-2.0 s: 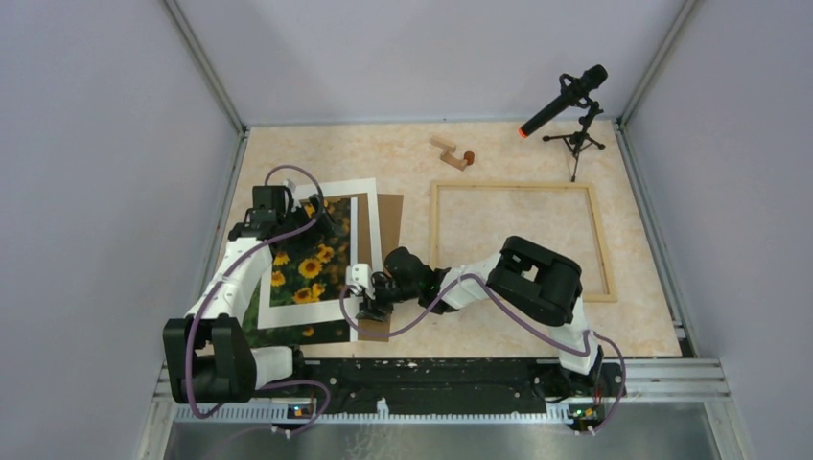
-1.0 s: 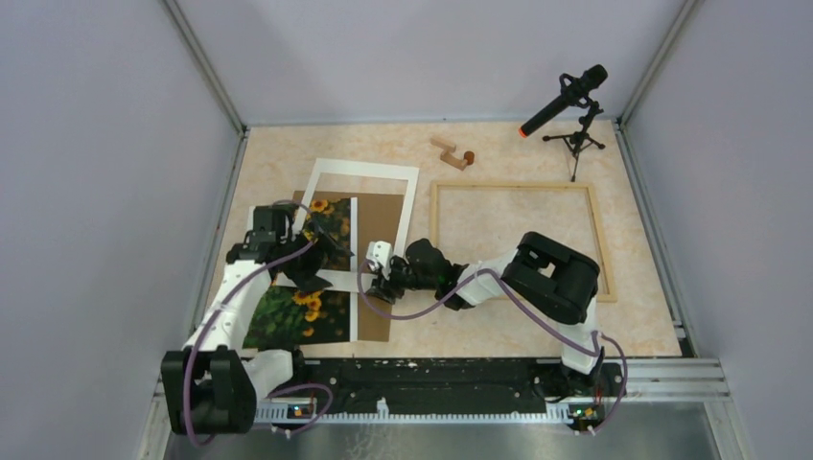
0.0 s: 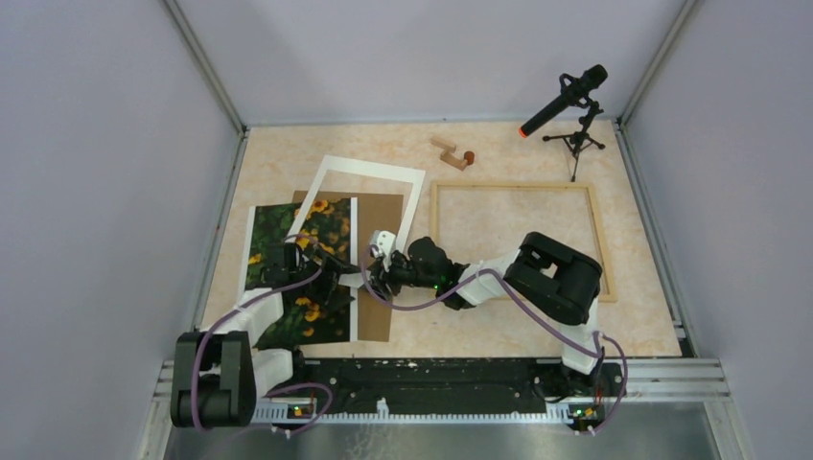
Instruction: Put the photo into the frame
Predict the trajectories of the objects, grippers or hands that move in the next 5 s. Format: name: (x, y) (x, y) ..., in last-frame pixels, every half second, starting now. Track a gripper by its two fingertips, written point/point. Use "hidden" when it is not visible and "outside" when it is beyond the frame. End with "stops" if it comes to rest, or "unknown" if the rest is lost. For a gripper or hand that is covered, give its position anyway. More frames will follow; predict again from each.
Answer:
white mat border: (356, 221) (361, 219) (357, 214) (360, 213) (365, 212) (367, 191) (401, 177) (503, 231) (512, 233) stops
robot's left gripper: (354, 295)/(362, 269) (354, 274)/(356, 270) (348, 255)/(348, 255) (348, 254)/(348, 254) (347, 253)/(347, 251) (272, 158)/(301, 137) (253, 117)/(289, 107) (331, 167)/(359, 161) (349, 177)/(376, 173) (352, 180)/(379, 176) (354, 183)/(381, 180)
robot's right gripper: (361, 284)/(367, 269) (362, 283)/(370, 267) (394, 285)/(405, 246) (367, 278)/(376, 247) (360, 256)/(361, 255) (349, 227)/(349, 227) (479, 151)/(479, 151) (588, 237)/(589, 237) (596, 238)/(596, 238) (583, 232)/(583, 232) (583, 233)/(583, 234)

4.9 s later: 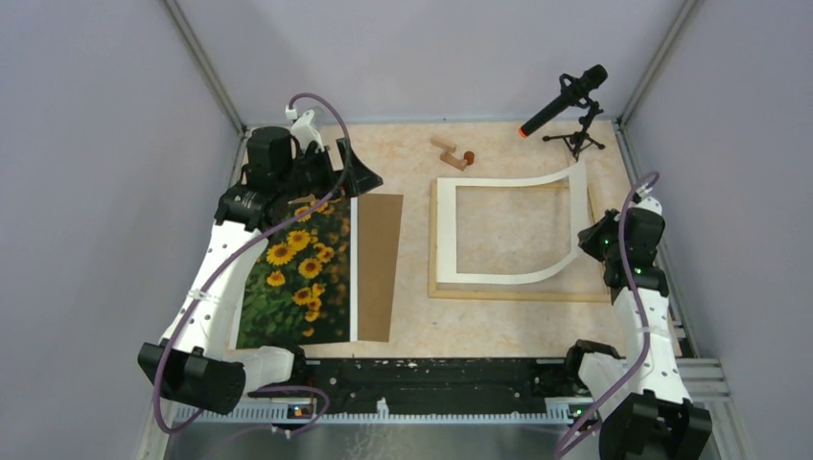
sunflower photo: (299, 272) (299, 272) (299, 272) (299, 272) (299, 272) (299, 272) (299, 272) (299, 272) (298, 272) (297, 272) (346, 248)
robot's left gripper: (353, 183)/(380, 179) (357, 185)/(384, 182) (360, 188)/(387, 184) (367, 190)/(395, 190) (369, 191)/(397, 191) (366, 207)/(394, 206) (302, 258)/(328, 237) (310, 280)/(326, 252) (315, 278)/(327, 249) (319, 275)/(330, 247) (295, 244)/(317, 220)
robot's right gripper: (584, 233)/(584, 233) (582, 228)/(583, 228) (589, 222)/(590, 222) (590, 219)/(590, 219) (579, 228)/(579, 228) (597, 220)/(638, 238) (424, 234)/(451, 239) (357, 256)/(367, 259) (346, 253)/(354, 256) (340, 258)/(345, 260) (372, 233)/(372, 232)

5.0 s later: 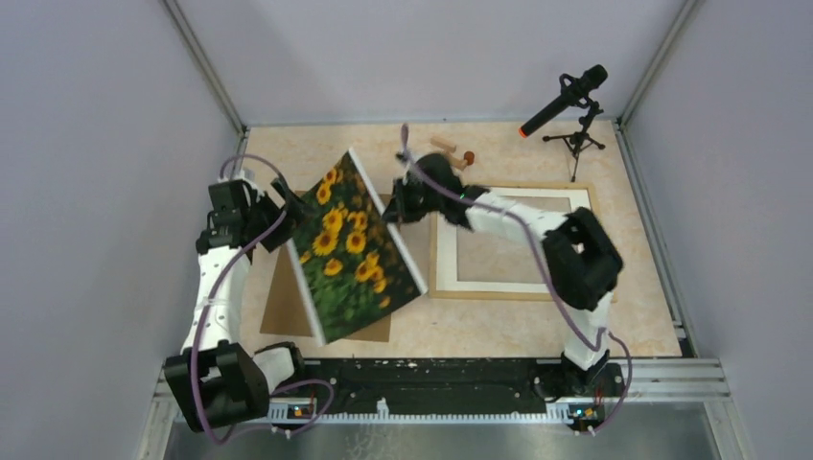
sunflower photo: (353, 245) (481, 176) (522, 207) (520, 219) (519, 231) (521, 239) stops
robot's left gripper: (293, 234)/(316, 212) (310, 224)/(335, 206) (323, 227)/(348, 211) (341, 232)/(364, 218) (360, 240)/(380, 229) (367, 245)/(386, 235) (370, 247)/(390, 236) (376, 250)/(397, 240) (374, 248)/(396, 239) (324, 232)/(353, 217) (261, 238)/(287, 218)
robot's right gripper: (381, 219)/(381, 219) (517, 142)/(518, 142) (515, 227)/(515, 227) (510, 262)/(510, 262) (515, 272)/(514, 268) (502, 230)/(528, 195) (529, 189)/(560, 209) (575, 195)/(601, 219) (568, 190)/(592, 212) (501, 155)/(538, 162) (386, 229)/(416, 238)

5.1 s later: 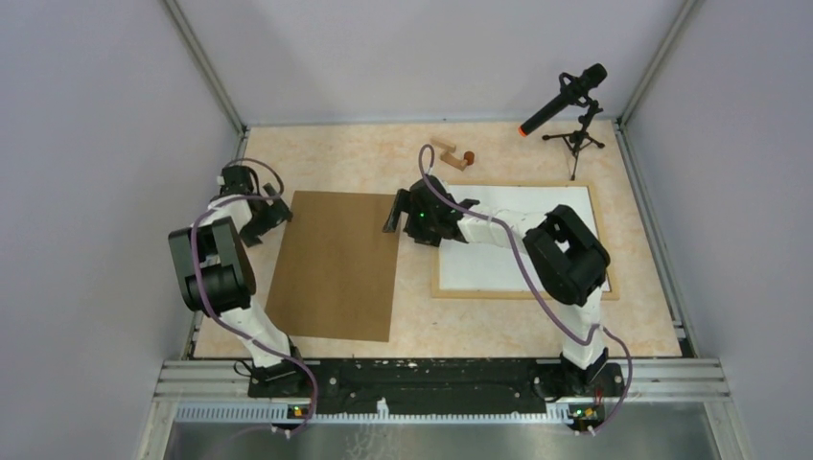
brown backing board: (334, 264) (332, 264) (330, 264) (343, 255) (395, 261) (442, 275) (440, 276) (440, 276) (440, 269) (490, 225) (525, 219)
robot's left gripper: (263, 240)/(289, 221) (273, 227)/(297, 208) (283, 223)/(304, 203) (290, 222)/(309, 202) (358, 227)/(377, 209) (386, 241)/(404, 221) (375, 249)/(396, 235) (382, 262)/(400, 251) (385, 261)/(404, 249) (356, 218)/(384, 213) (353, 211)/(382, 209)
robot's right gripper: (384, 229)/(414, 240) (367, 227)/(396, 237) (365, 226)/(393, 237) (369, 220)/(396, 230) (430, 175)/(456, 192) (481, 222)/(511, 233) (493, 234)/(511, 243) (484, 237)/(492, 246) (484, 235)/(484, 235) (540, 207)/(540, 207) (574, 235)/(574, 235)

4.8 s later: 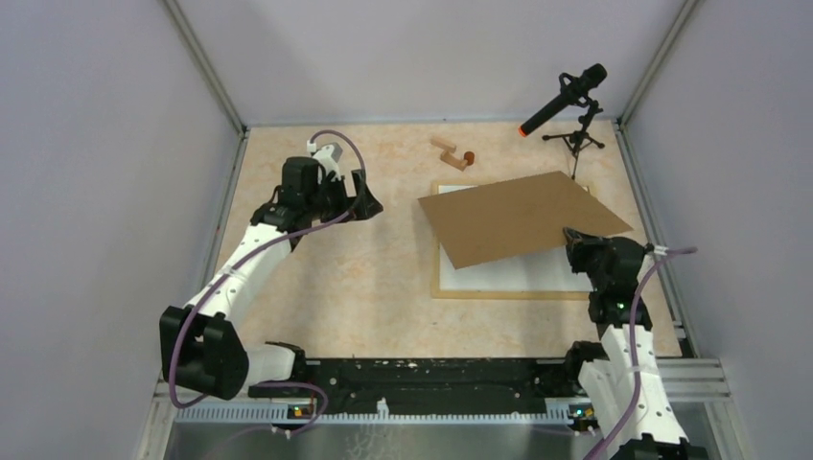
robot's left gripper: (351, 210)/(381, 207) (358, 214)/(386, 212) (366, 220)/(393, 220) (380, 226)/(406, 229) (391, 235)/(419, 243) (389, 237)/(418, 245) stops
robot's right gripper: (568, 228)/(568, 228) (572, 236)/(572, 236) (573, 240)/(573, 240) (571, 242)/(571, 242) (572, 245)/(572, 245) (563, 245)/(563, 245) (542, 243)/(543, 265) (534, 239)/(545, 272) (524, 231)/(543, 263) stops

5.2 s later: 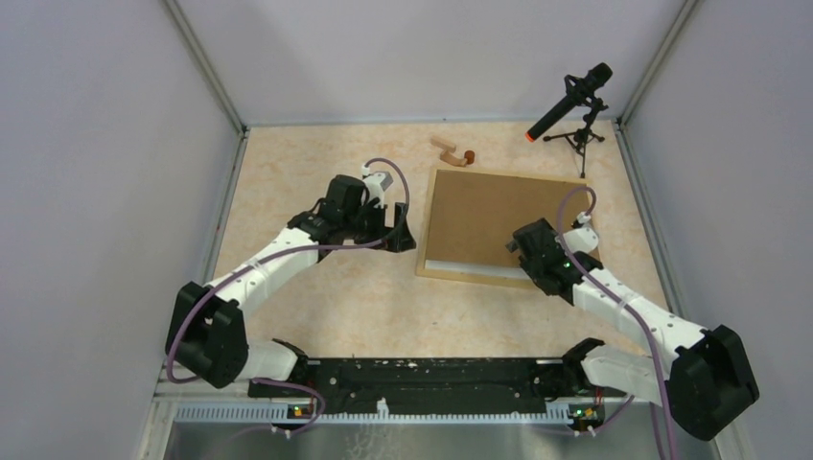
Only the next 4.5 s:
sunflower photo: (512, 229) hidden hidden hidden hidden hidden hidden hidden hidden (451, 253)
brown backing board: (511, 222) (511, 229) (511, 229) (513, 233) (490, 249) (466, 261) (461, 263) (459, 259) (455, 251) (451, 243)
wooden picture frame: (512, 229) (511, 229) (511, 229) (513, 234) (490, 249) (466, 262) (461, 264) (459, 262) (455, 258) (451, 254)
robot's left gripper: (386, 239)/(414, 244) (399, 251)/(423, 246) (417, 238)/(440, 229) (427, 243)/(447, 232) (408, 273)/(429, 261) (358, 288)/(385, 273) (367, 287)/(395, 281) (371, 288)/(398, 281) (370, 287)/(397, 280) (364, 285)/(392, 278)
robot's right gripper: (519, 243)/(544, 271) (504, 266)/(539, 284) (583, 204)/(612, 227) (581, 223)/(607, 247) (554, 242)/(583, 263) (526, 257)/(560, 272) (523, 266)/(551, 280) (520, 274)/(546, 287) (523, 271)/(545, 283) (522, 237)/(539, 247)

